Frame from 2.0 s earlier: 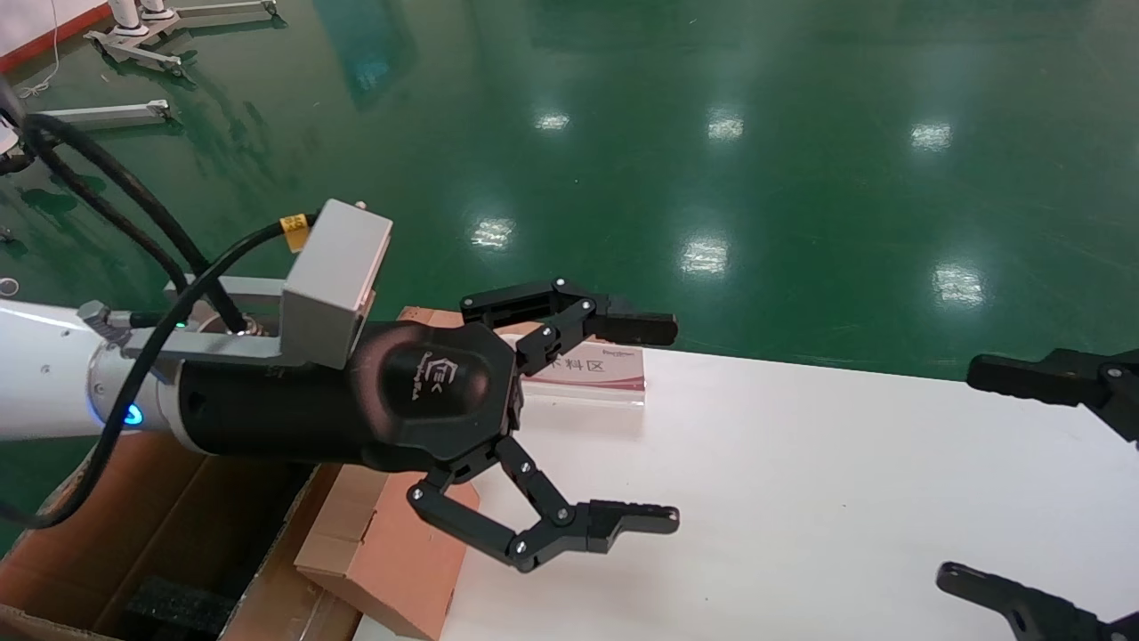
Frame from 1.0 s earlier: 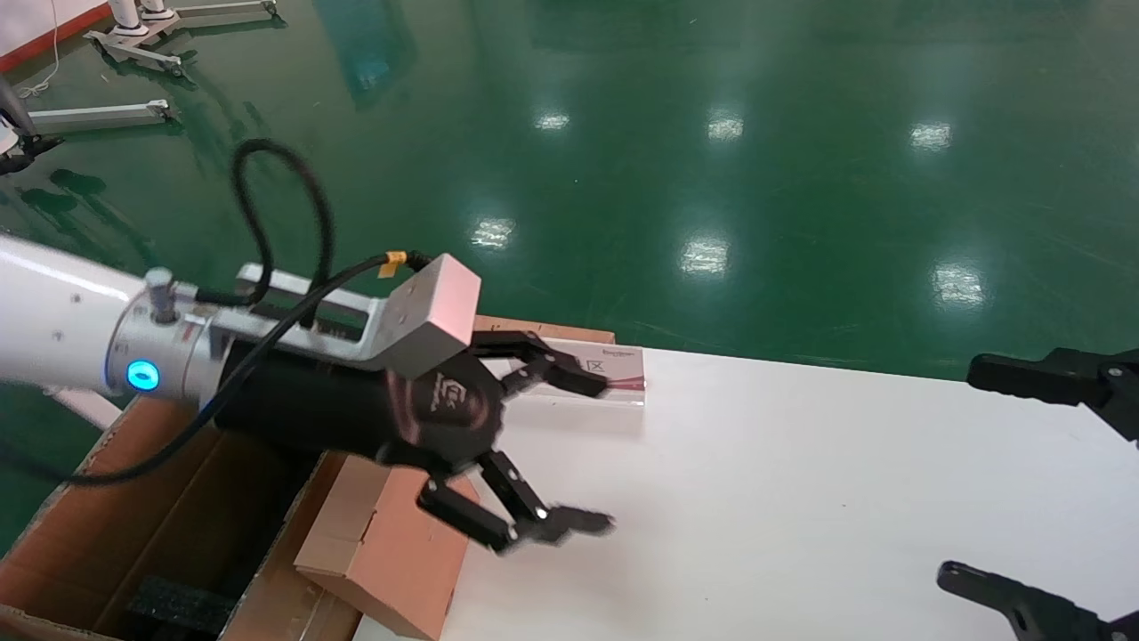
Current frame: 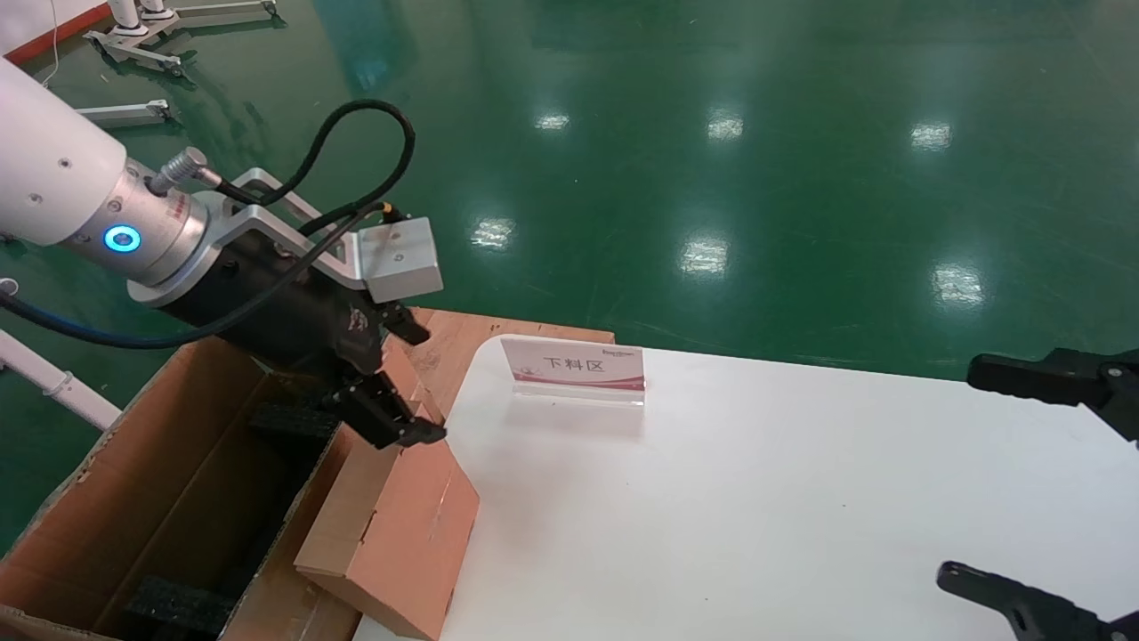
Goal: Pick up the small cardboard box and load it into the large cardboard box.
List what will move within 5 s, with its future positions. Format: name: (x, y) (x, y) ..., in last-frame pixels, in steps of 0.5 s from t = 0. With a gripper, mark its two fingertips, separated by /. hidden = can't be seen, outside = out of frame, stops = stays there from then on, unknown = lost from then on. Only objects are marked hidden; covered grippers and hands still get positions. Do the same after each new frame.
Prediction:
small cardboard box: (390, 522) (390, 522) (388, 521) (385, 520) (384, 520) (383, 519) (384, 510) (384, 496) (415, 421) (354, 276) (190, 259)
robot's left gripper: (446, 437)/(443, 356) (409, 467)/(394, 394) (407, 499)/(386, 428) (397, 531)/(376, 461) (388, 535)/(368, 465) (389, 534)/(370, 467) (389, 528)/(375, 478) (388, 515)/(381, 493) (421, 465)/(417, 455) (378, 305)/(374, 297) (212, 274)/(208, 266)
robot's right gripper: (1089, 605)/(1105, 409) (1089, 605)/(1105, 409) (1089, 605)/(1105, 409) (1089, 605)/(1105, 409) (1089, 605)/(1105, 408) (1085, 599)/(1101, 411) (1064, 567)/(1078, 424) (1046, 525)/(1055, 449) (1051, 539)/(1062, 440) (1072, 581)/(1088, 418) (1088, 603)/(1103, 409)

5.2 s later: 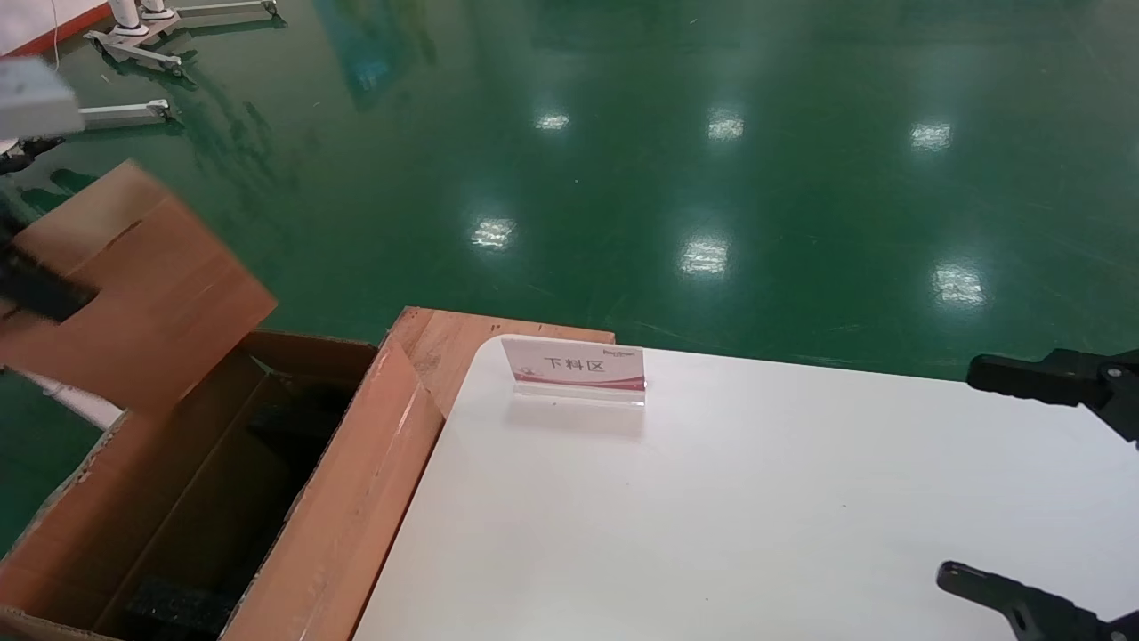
small cardboard box: (117, 292) (112, 413) (141, 434) (147, 436) (153, 438) (151, 440) (147, 443) (143, 446) (124, 455) (141, 450) (160, 459)
robot's left gripper: (154, 314)/(149, 306) (121, 417)/(117, 411) (148, 449)/(143, 444) (160, 461)/(154, 457) (170, 451)/(165, 447) (173, 450)/(168, 447) (164, 444)/(159, 440) (151, 456)/(145, 452) (128, 465)/(122, 461) (143, 449)/(137, 446) (158, 457)/(152, 453)

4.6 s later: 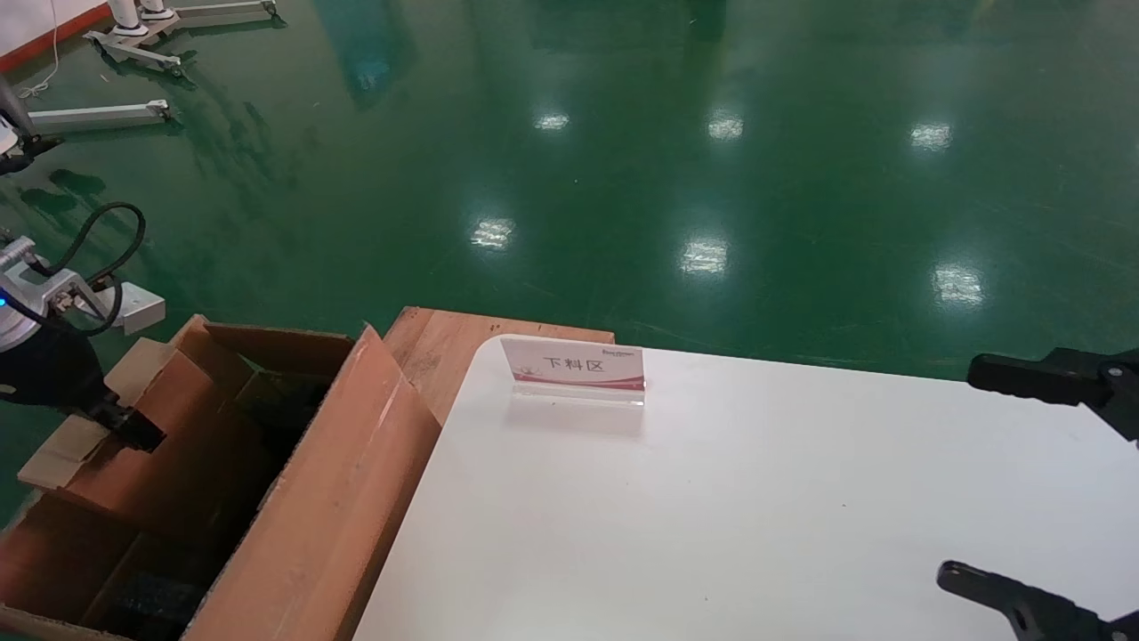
small cardboard box: (146, 449) (164, 461) (155, 463) (160, 467) (247, 532) stops
robot's left gripper: (148, 447)/(142, 444) (158, 461)/(152, 457) (154, 467)/(147, 462) (158, 469)/(139, 459) (178, 451)/(138, 427) (263, 362)/(221, 327) (333, 365)/(302, 325) (490, 437)/(474, 386) (618, 499)/(613, 421) (688, 532)/(693, 410) (680, 542)/(689, 372)
robot's right gripper: (1089, 605)/(1105, 408) (1089, 605)/(1105, 408) (1089, 604)/(1105, 408) (1090, 604)/(1105, 408) (1090, 604)/(1105, 408) (1090, 604)/(1106, 408) (1090, 603)/(1106, 407) (1090, 603)/(1106, 407) (1090, 603)/(1106, 407) (1085, 596)/(1101, 410) (1064, 564)/(1079, 424)

